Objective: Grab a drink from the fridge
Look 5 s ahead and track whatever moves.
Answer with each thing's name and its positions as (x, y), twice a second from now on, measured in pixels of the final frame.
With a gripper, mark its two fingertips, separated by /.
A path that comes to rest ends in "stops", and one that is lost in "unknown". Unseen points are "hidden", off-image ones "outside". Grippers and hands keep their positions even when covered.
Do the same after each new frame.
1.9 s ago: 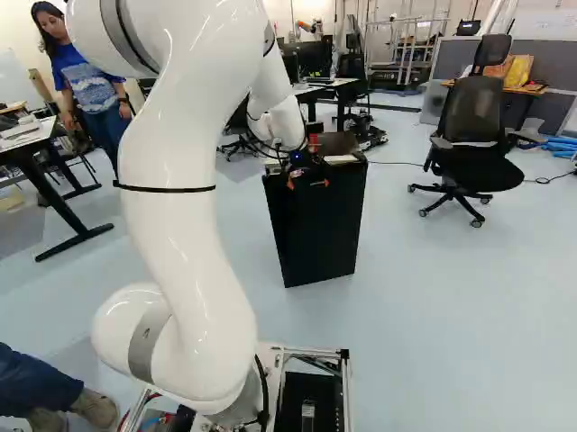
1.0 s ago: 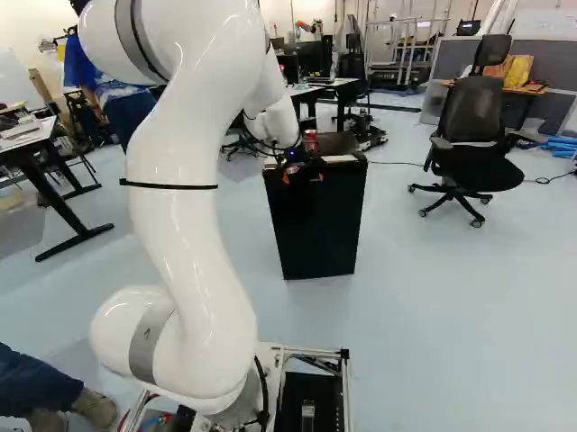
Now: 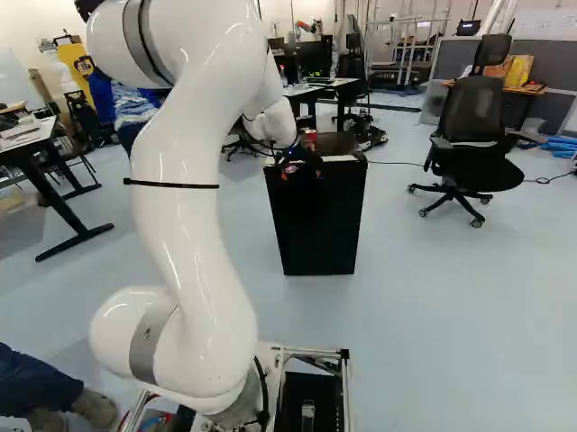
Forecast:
robot gripper: (285, 178)/(319, 175) (284, 179)/(318, 176) (283, 179)/(317, 176) (278, 180)/(313, 179) (272, 166)/(307, 166) (285, 144)/(312, 145) (291, 137)/(315, 140) (294, 139)/(318, 141) (297, 143)/(321, 145) (299, 144)/(324, 146) (301, 140)/(326, 141)

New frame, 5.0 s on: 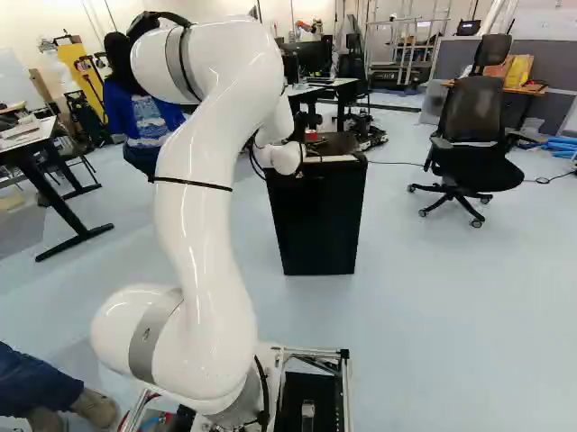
red soda can: (311, 141) (311, 141) (311, 141) (311, 141) (311, 140) (312, 135) (312, 131) (309, 132) (304, 133) (295, 137) (284, 149)
robot gripper: (301, 140)/(326, 141) (302, 139)/(327, 140) (303, 139)/(328, 140) (304, 139)/(324, 140) (306, 138)/(318, 139) (306, 133)/(319, 134) (307, 130)/(319, 131) (304, 130)/(316, 131) (298, 132)/(311, 133) (288, 137)/(303, 138) (277, 149)/(292, 150)

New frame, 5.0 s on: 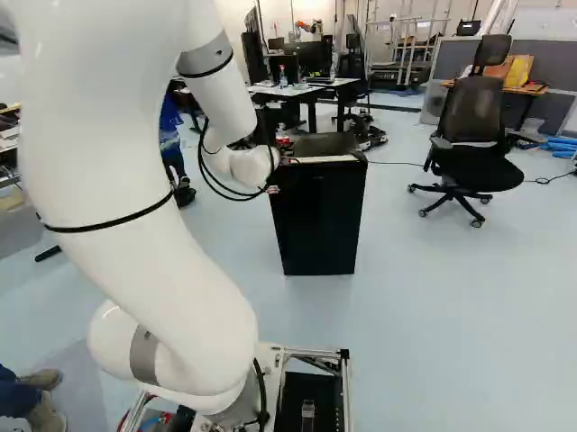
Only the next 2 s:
red soda can: (284, 149) (275, 168) (271, 179) (268, 189) (265, 197)
robot gripper: (277, 149)/(292, 150) (267, 168)/(285, 170) (263, 179)/(282, 180) (258, 189)/(278, 191) (255, 197)/(276, 199)

